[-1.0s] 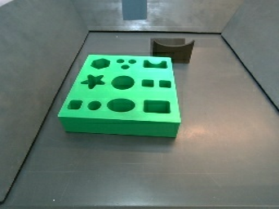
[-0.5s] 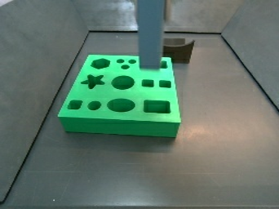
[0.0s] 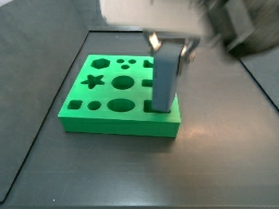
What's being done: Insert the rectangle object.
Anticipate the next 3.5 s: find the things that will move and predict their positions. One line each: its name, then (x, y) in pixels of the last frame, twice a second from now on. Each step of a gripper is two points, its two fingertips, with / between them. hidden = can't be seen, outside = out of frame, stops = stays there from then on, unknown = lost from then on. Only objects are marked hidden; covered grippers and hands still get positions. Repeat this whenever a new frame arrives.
blue rectangular block: (166, 77) (162, 84) (160, 86) (159, 84) (160, 84) (165, 87) (166, 88) (157, 96)
gripper: (179, 70)/(158, 66) (175, 85)/(158, 76) (172, 86)/(161, 75) (168, 88)/(164, 75) (165, 89)/(168, 76) (173, 92)/(174, 78) (175, 92)/(172, 78) (163, 101)/(161, 88)

